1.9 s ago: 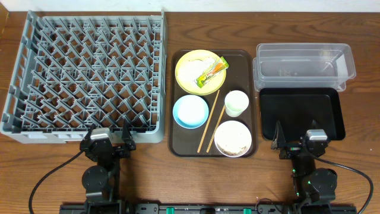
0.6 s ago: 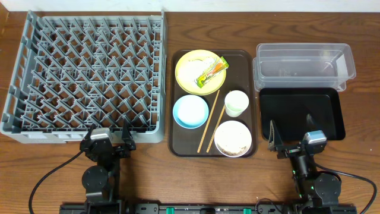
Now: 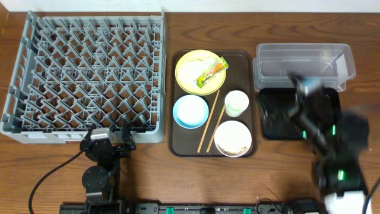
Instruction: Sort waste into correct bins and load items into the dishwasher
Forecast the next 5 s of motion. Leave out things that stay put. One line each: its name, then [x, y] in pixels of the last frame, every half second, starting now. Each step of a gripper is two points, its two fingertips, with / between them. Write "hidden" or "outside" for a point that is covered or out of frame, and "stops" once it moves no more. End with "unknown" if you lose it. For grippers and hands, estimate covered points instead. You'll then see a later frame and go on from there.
green and orange snack wrapper: [212, 72] [212, 72] [212, 72] [212, 72] [212, 73] [237, 65] [289, 55] [291, 73] hidden [293, 77] [293, 77]
crumpled white napkin: [195, 68] [195, 68] [195, 68] [195, 68] hidden hidden [280, 49] [286, 62] hidden [290, 65] [290, 65]
robot's right gripper: [254, 90]/[285, 71] [209, 35]/[234, 24] [189, 54]/[203, 49] [191, 66]/[213, 70] [202, 71]/[207, 72] [213, 57]/[213, 57] [300, 52]/[300, 52] [296, 52]/[306, 77] [268, 34]/[298, 45] [211, 126]/[228, 119] [208, 151]/[221, 142]

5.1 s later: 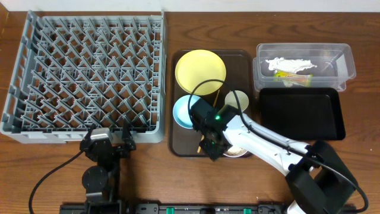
pale pink bowl: [233, 139] [233, 137] [259, 112] [277, 101] [291, 98] [301, 99] [305, 103] [301, 107] [302, 107] [301, 98] [294, 86]
rice and food scraps: [233, 140] [233, 139] hidden hidden hidden [301, 119] [307, 125] stops
robot's right gripper: [211, 154]/[220, 146] [221, 149]/[221, 149] [238, 122]/[238, 122] [267, 101]/[267, 101] [280, 98]/[280, 98] [305, 96]/[305, 96] [308, 100]/[308, 100] [305, 103]/[305, 103] [309, 102]/[309, 102] [309, 94]/[309, 94] [293, 88]/[293, 88]

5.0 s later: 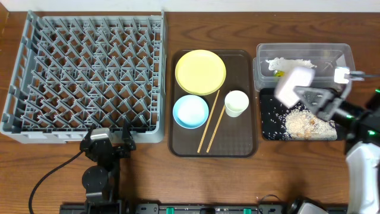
pale pink bowl: [294, 86] [219, 118] [233, 128] [232, 134] stops
white cup: [236, 103] [236, 103] [236, 103] [236, 103] [236, 103] [236, 104] [234, 97] [228, 63] [197, 67] [184, 78] [180, 82]
robot's left gripper: [95, 124]/[124, 120] [95, 124]/[124, 120] [95, 124]/[124, 120] [95, 124]/[124, 120] [98, 124]/[126, 120] [99, 108]/[128, 104] [119, 94]/[143, 87] [159, 79]/[169, 78] [176, 87]/[178, 87] [179, 88]/[182, 88] [180, 88]/[181, 88]
robot's right gripper: [293, 88]/[293, 88] [213, 121]/[213, 121] [216, 134]/[216, 134] [215, 143]/[219, 141] [227, 93]/[246, 90] [237, 100]/[251, 99] [244, 105]/[244, 105] [241, 54]/[241, 54] [198, 64]/[198, 64] [181, 75]/[181, 75] [178, 83]/[178, 83]

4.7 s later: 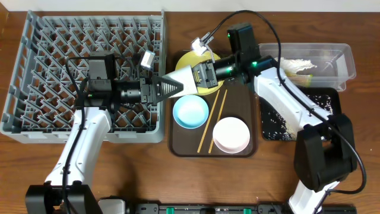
pale pink bowl: [231, 135] [231, 135] [231, 135] [231, 135] [231, 135] [231, 135] [231, 135] [231, 135] [231, 135] [231, 135] [228, 126]
white cup: [180, 82] [180, 82] [180, 82] [180, 76] [167, 76] [146, 97] [142, 108] stops
robot's left gripper: [179, 88]/[182, 88] [180, 88]/[181, 88] [180, 86]/[182, 85] [178, 78]/[182, 78] [161, 75]/[170, 71] [129, 103]/[147, 96] [130, 114]/[149, 109] [130, 117]/[153, 111] [159, 103]/[184, 106] [202, 128]/[223, 135] [213, 140]/[216, 141]
robot's right gripper: [180, 81]/[180, 81] [178, 84]/[178, 84] [179, 83]/[179, 83] [177, 84]/[180, 81] [205, 68]/[212, 69] [214, 73]/[234, 69] [213, 77]/[235, 71] [214, 77]/[237, 71] [250, 61]/[276, 60] [275, 59]/[303, 64] [275, 59]/[303, 65]

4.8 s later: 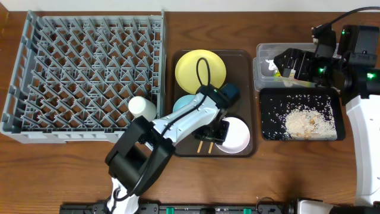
pale pink bowl: [231, 135] [224, 111] [216, 88] [158, 32] [133, 19] [122, 23] [126, 26] [125, 23] [127, 25] [128, 26] [133, 29]
robot's left gripper: [208, 140]/[219, 144] [215, 140]/[216, 140] [202, 91]/[203, 91] [141, 28]/[142, 28] [124, 17]/[125, 17] [113, 21]/[114, 21] [116, 25]/[117, 25] [117, 16]/[118, 17] [120, 17]/[120, 18] [120, 19]/[121, 19] [125, 25]/[125, 25]

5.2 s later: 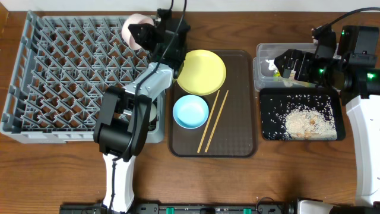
pale pink bowl: [137, 31] [141, 35] [144, 39] [146, 43] [147, 47] [148, 51] stops
light blue bowl: [191, 111] [191, 111] [191, 111] [191, 111] [191, 111] [191, 111] [189, 112] [189, 112] [193, 112] [195, 110] [185, 104]
robot's left gripper: [129, 28]/[130, 28] [123, 31]/[131, 35] [140, 32]/[150, 36] [144, 44]/[156, 50] [163, 59]/[183, 67] [177, 108]/[194, 115] [177, 107]/[192, 114] [174, 98]/[188, 106] [179, 105]/[184, 108] [185, 108]/[186, 109] [146, 58]/[147, 58]

